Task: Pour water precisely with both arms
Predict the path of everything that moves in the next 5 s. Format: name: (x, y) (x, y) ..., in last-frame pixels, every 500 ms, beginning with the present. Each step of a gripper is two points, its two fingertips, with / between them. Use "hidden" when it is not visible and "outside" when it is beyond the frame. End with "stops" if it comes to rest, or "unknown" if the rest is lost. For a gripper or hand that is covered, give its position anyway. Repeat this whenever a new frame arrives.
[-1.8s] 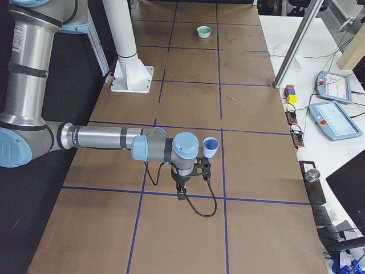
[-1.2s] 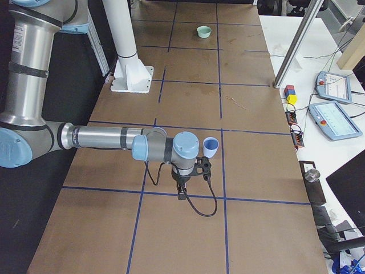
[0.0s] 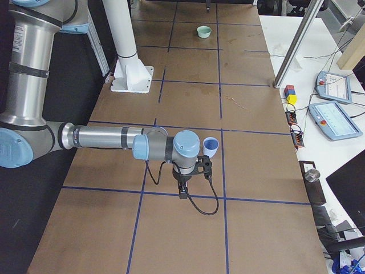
light green bowl: (204, 32) (204, 33) (204, 33) (205, 34) (206, 36) (209, 43) (212, 54) (207, 66) (205, 71) (203, 76) (202, 78)
robot's left gripper: (211, 5)/(209, 10) (207, 23)/(207, 27) (204, 30)/(205, 33) (203, 33)/(203, 33) (204, 34)/(204, 34) (211, 37)/(211, 37) (211, 52)/(211, 52) (204, 66)/(204, 66) (200, 74)/(200, 74) (200, 75)/(201, 77) (202, 66)/(204, 72)

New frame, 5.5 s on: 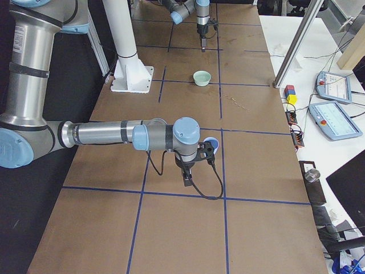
robot's right gripper: (183, 162)/(187, 181) (188, 140)/(191, 158) (191, 123)/(193, 139) (191, 132)/(193, 147) (193, 140)/(194, 154) (197, 143)/(199, 157) (203, 144)/(204, 157) (206, 142)/(207, 155) (209, 142)/(211, 154) (212, 142)/(214, 155) (215, 140)/(216, 153)

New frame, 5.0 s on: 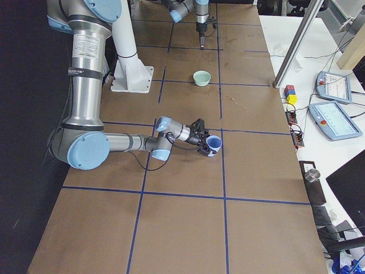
light blue cup: (213, 146) (215, 147) (216, 141) (217, 130) (219, 116) (221, 100) (215, 84) (213, 78) (211, 74) stops
robot's right gripper: (215, 140)/(216, 153) (217, 142)/(218, 155) (219, 142)/(220, 153) (220, 130)/(222, 141) (218, 115)/(223, 123) (221, 99)/(227, 106) (216, 83)/(222, 87) (212, 75)/(217, 74) (211, 77)/(216, 72) (211, 78)/(216, 71) (210, 77)/(215, 69)

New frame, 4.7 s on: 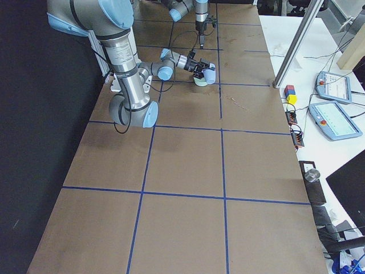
robot's right gripper: (210, 78)/(215, 70) (210, 77)/(214, 68) (209, 77)/(214, 68) (209, 77)/(214, 67) (209, 76)/(213, 67) (209, 76)/(213, 67) (208, 76)/(213, 66) (208, 76)/(213, 66) (208, 76)/(212, 66) (208, 73)/(212, 64) (209, 68)/(214, 62)

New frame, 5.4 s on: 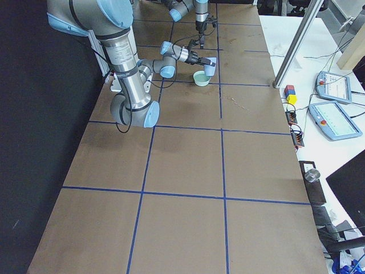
light blue cup: (210, 66) (212, 76) (214, 85) (215, 98) (211, 119) (209, 134) (209, 141) (208, 148) stops
robot's right gripper: (210, 66)/(215, 66) (214, 65)/(218, 70) (217, 75)/(220, 82) (216, 93)/(218, 101) (211, 116)/(213, 126) (212, 132)/(213, 143) (211, 139)/(212, 150) (211, 144)/(212, 155) stops

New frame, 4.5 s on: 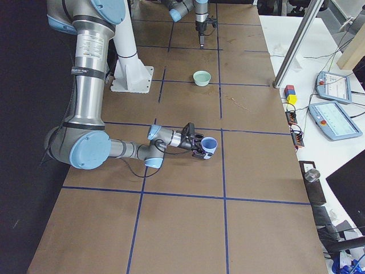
robot's right gripper: (211, 144)/(212, 155) (211, 142)/(212, 154) (210, 141)/(212, 154) (208, 143)/(210, 156) (201, 143)/(203, 157) (189, 152)/(192, 167) (181, 161)/(185, 177) (182, 172)/(185, 190) (188, 180)/(192, 199) (199, 183)/(202, 203) (204, 188)/(208, 208)

